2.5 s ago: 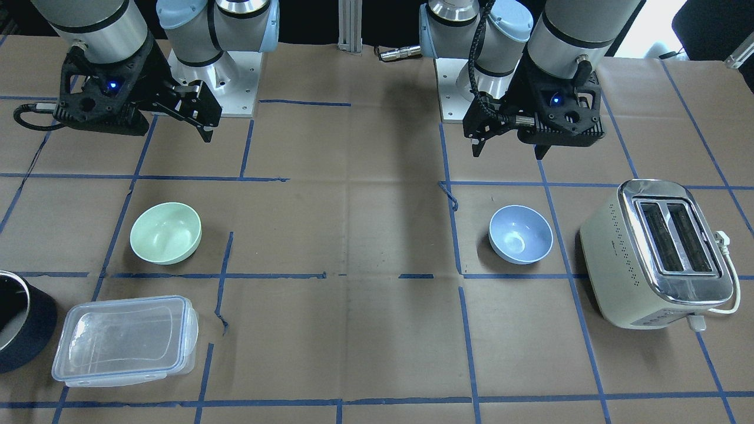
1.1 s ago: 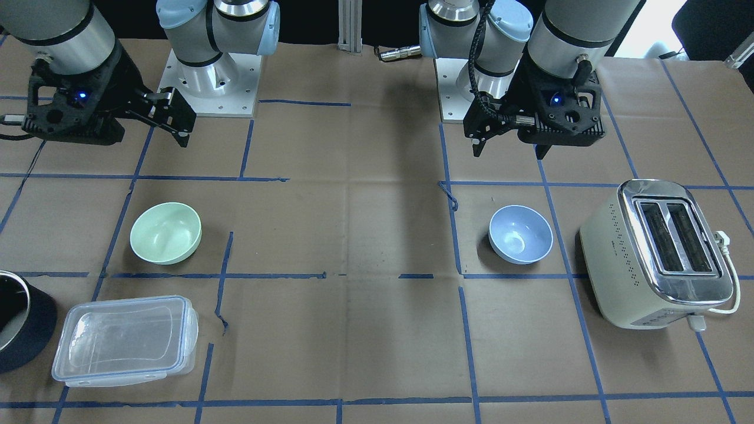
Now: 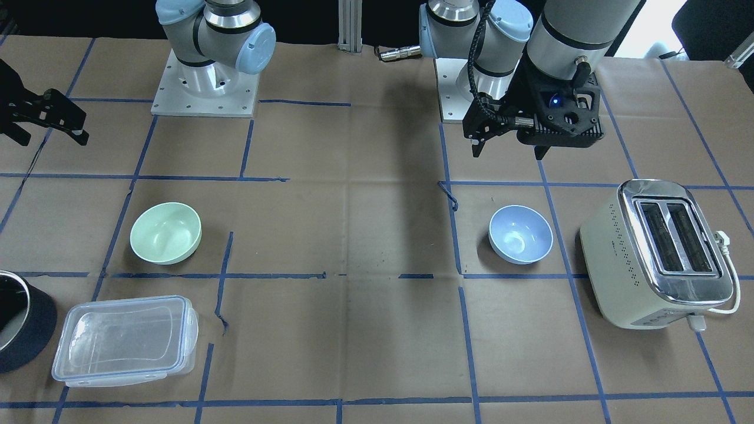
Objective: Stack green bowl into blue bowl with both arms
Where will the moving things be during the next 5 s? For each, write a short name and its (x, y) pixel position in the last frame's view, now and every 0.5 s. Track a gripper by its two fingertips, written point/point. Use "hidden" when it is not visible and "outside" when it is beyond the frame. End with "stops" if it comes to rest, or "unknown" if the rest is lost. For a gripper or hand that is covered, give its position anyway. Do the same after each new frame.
blue bowl: (521, 234) (521, 234) (521, 234) (521, 234) (521, 234) (521, 234) (521, 234) (521, 234) (486, 242) (424, 254) (366, 266)
robot's left gripper: (535, 155)/(478, 153) (536, 157)/(480, 154) (538, 174)/(483, 170) (524, 193)/(474, 189) (509, 204)/(463, 200) (506, 218)/(465, 213) (503, 232)/(465, 227) (488, 234)/(479, 233) (484, 235)/(482, 235) (417, 251)/(415, 251) (330, 266)/(328, 266)
robot's right gripper: (84, 141)/(30, 141) (84, 147)/(31, 144) (95, 151)/(40, 147) (105, 155)/(50, 151) (122, 174)/(71, 171) (141, 199)/(94, 196) (152, 218)/(108, 216) (166, 220)/(125, 218) (163, 223)/(123, 221) (146, 229)/(133, 228) (118, 231)/(115, 231)

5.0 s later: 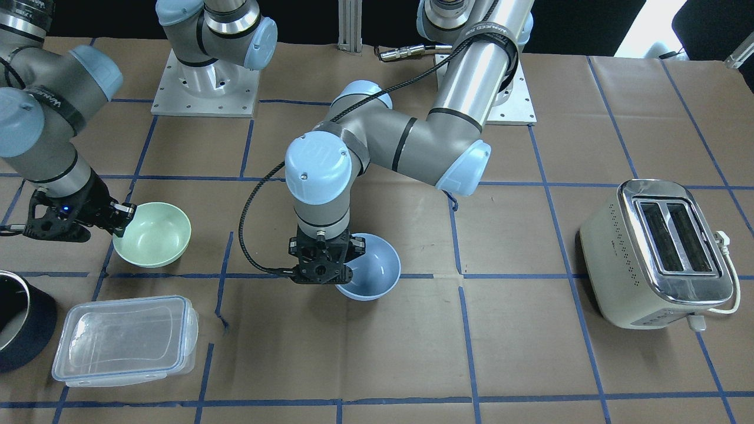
green bowl: (152, 234) (143, 215) (135, 196) (140, 183) (216, 202) (293, 220) (339, 231) (350, 239) (349, 248) (348, 254) (348, 258)
blue bowl: (366, 266) (360, 266) (353, 265) stops
robot's left gripper: (334, 266)/(331, 266) (321, 261)/(318, 261) (328, 258)/(303, 259) (376, 221)/(325, 226) (495, 168)/(440, 171) (533, 140)/(479, 140) stops
robot's right gripper: (120, 232)/(118, 232) (86, 213)/(83, 213) (81, 182)/(78, 182) (90, 183)/(86, 183) (137, 198)/(134, 198) (243, 223)/(240, 223) (310, 226)/(308, 226) (317, 244)/(315, 244) (317, 249)/(314, 249) (321, 250)/(310, 250) (329, 255)/(289, 252)

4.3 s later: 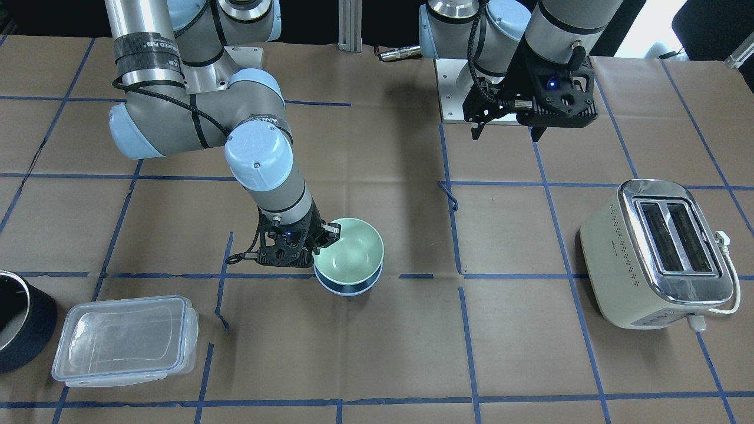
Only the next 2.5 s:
robot's right gripper: (316, 249)/(314, 249) (327, 253)/(300, 252) (322, 244)/(274, 240) (269, 187)/(215, 181) (224, 140)/(167, 133) (222, 133)/(165, 126)

